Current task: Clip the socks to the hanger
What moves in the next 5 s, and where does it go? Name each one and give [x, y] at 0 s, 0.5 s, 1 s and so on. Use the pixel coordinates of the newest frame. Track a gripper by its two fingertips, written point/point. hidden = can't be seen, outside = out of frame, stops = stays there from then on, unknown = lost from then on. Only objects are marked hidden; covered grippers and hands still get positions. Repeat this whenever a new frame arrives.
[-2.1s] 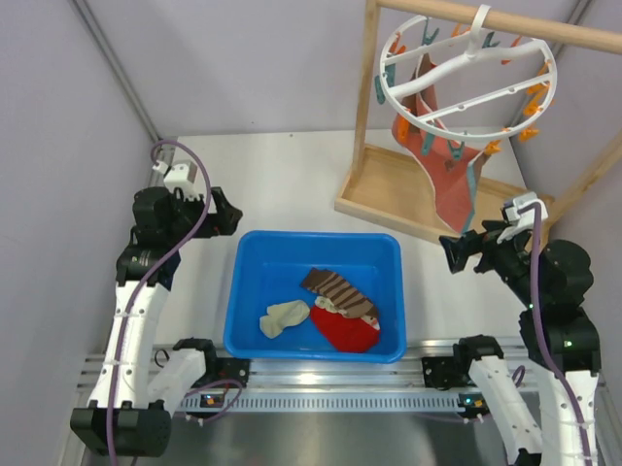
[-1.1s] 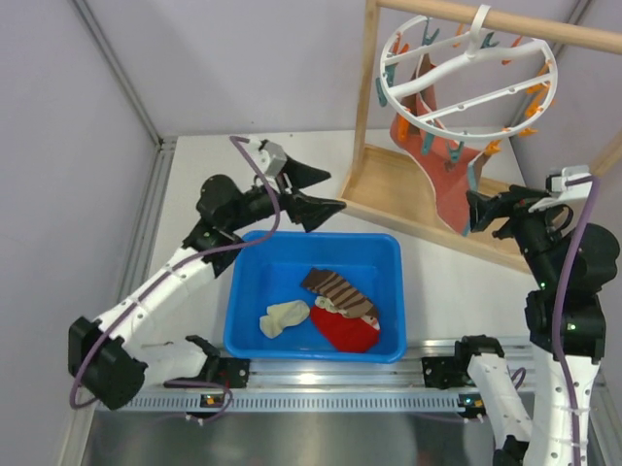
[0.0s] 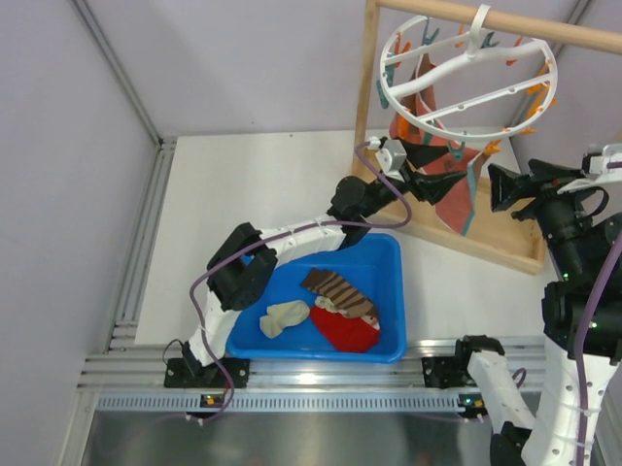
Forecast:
robot's left gripper: [450, 148]/[465, 170] [458, 146]/[471, 164] [463, 156]/[465, 160] [462, 155]/[464, 159] [463, 157]/[466, 161] [465, 160]/[467, 164] [455, 168]/[464, 187] [358, 190]/[365, 215] [293, 272]/[303, 285] [286, 276]/[297, 293] [277, 297]/[282, 313]
robot's right gripper: [494, 162]/[531, 158] [480, 166]/[511, 160] [473, 163]/[495, 158] [458, 165]/[484, 156] [455, 155]/[481, 147] [451, 151]/[469, 145] [465, 143]/[466, 143] stops

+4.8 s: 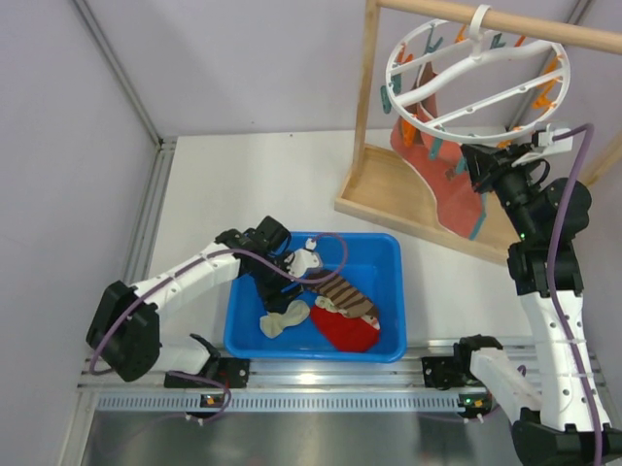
cream sock: [283, 317] [283, 312] [280, 296] [277, 277] hidden hidden hidden [273, 306] [277, 304] stops
robot's left gripper: [278, 292]/[284, 312] [281, 298]/[283, 305] [275, 288]/[275, 288] [278, 269]/[278, 269] [293, 262]/[293, 262] [328, 265]/[328, 265] [289, 281]/[289, 281] [277, 292]/[277, 292] [303, 280]/[286, 293] [283, 267]/[283, 287] [260, 281]/[266, 298]

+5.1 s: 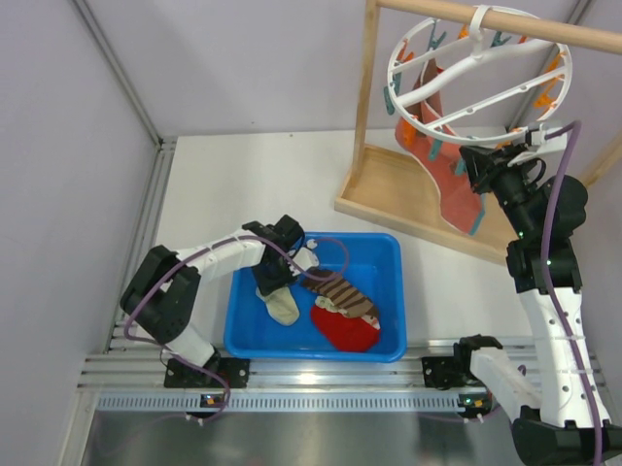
cream sock: [279, 304] [308, 264] [355, 216] [418, 200] [438, 192] [438, 193] [439, 189] [437, 184] [437, 183] [441, 187] [450, 181]
round white clip hanger: [480, 77] [480, 78] [478, 79] [474, 80] [470, 81] stops
robot's left gripper: [262, 283]/[267, 295] [287, 263]/[287, 263] [352, 202]/[352, 202] [416, 188]/[416, 188] [436, 174]/[436, 174] [437, 174]/[437, 174] [439, 171]/[439, 171] [439, 167]/[439, 167] [442, 161]/[442, 161] [438, 155]/[445, 167] [405, 162]/[418, 180]
robot's right gripper: [466, 146]/[467, 146] [467, 147]/[469, 146] [461, 143]/[463, 143] [455, 143]/[457, 143] [454, 142]/[456, 142] [455, 141]/[456, 141] [455, 141]/[456, 141] [454, 143]/[455, 143] [449, 144]/[457, 143] [449, 146]/[457, 145] [454, 149]/[467, 147]

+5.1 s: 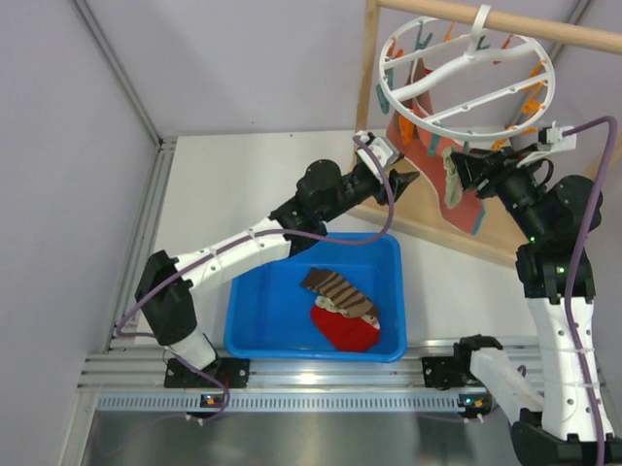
cream sock: [452, 179] [456, 165] [456, 163] [462, 158] [477, 146] [478, 152] [465, 177] [465, 175] [474, 181] [473, 179] [468, 176]
round white clip hanger: [466, 79] [467, 79] [467, 79] [467, 78] [467, 78] [470, 79] [474, 79] [477, 78] [480, 76] stops
robot's left gripper: [404, 155]/[418, 172] [417, 148]/[431, 162] [425, 141]/[440, 155] [433, 146]/[438, 152] [433, 150]/[437, 155] [434, 152]/[438, 157] [430, 153]/[440, 167] [353, 198]/[360, 217] [300, 294]/[304, 306] [307, 297]/[311, 307] [317, 301]/[319, 308]
robot's right gripper: [455, 151]/[471, 149] [465, 156]/[486, 153] [447, 165]/[465, 159] [435, 163]/[450, 159] [434, 148]/[451, 146] [437, 139]/[447, 139] [440, 139]/[440, 139] stops

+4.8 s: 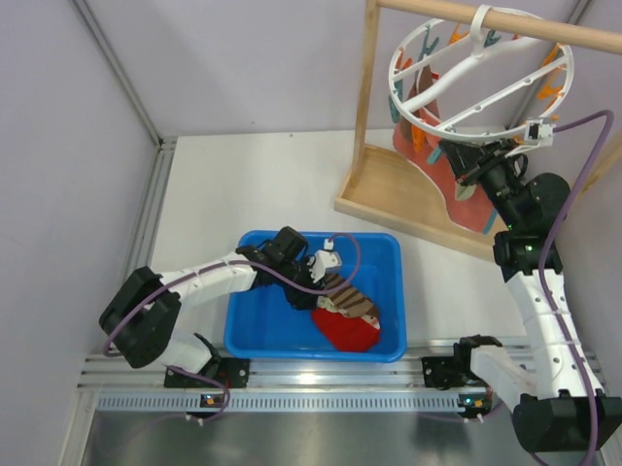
cream sock: [333, 305] [333, 305] [329, 302] [370, 251] [410, 211] [431, 195] [438, 183] [432, 171] stops
robot's left gripper: [313, 300]/[316, 309] [321, 304]/[321, 305] [319, 298]/[319, 298] [347, 260]/[347, 260] [400, 209]/[400, 209] [426, 184]/[426, 184] [428, 180]/[428, 180] [422, 169]/[422, 169] [421, 169]/[421, 169] [422, 166]/[422, 166] [423, 164]/[423, 164]
robot's right gripper: [444, 140]/[445, 140] [444, 140]/[444, 140] [444, 141]/[445, 141] [444, 141]/[444, 141] [442, 140]/[443, 140] [441, 140]/[442, 140] [442, 140]/[442, 140] [442, 140]/[443, 140] [443, 141]/[444, 141] [443, 141]/[443, 141] [433, 148]/[444, 146]

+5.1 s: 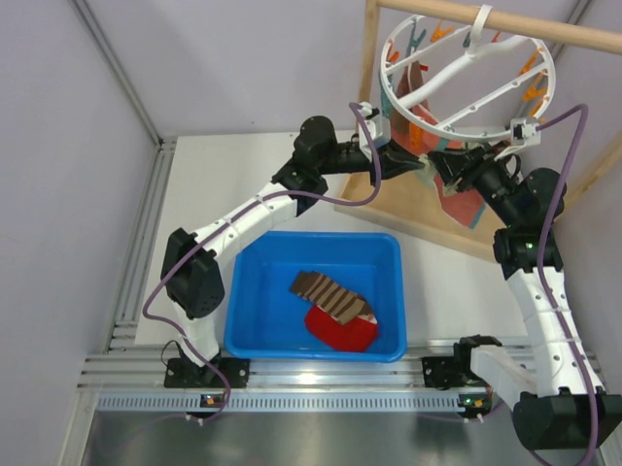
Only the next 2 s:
cream sock: [460, 172] [474, 173] stops
cream sock: [428, 171] [431, 172] [435, 168] [442, 168] [442, 173]
robot's left gripper: [423, 163]/[424, 163] [405, 175]/[408, 191] [384, 171]/[394, 204] [312, 173]/[337, 192] [229, 190]/[263, 204]
robot's right gripper: [431, 151]/[442, 149] [438, 153]/[451, 152] [452, 154]/[477, 152] [437, 199]/[471, 184] [409, 241]/[437, 218]

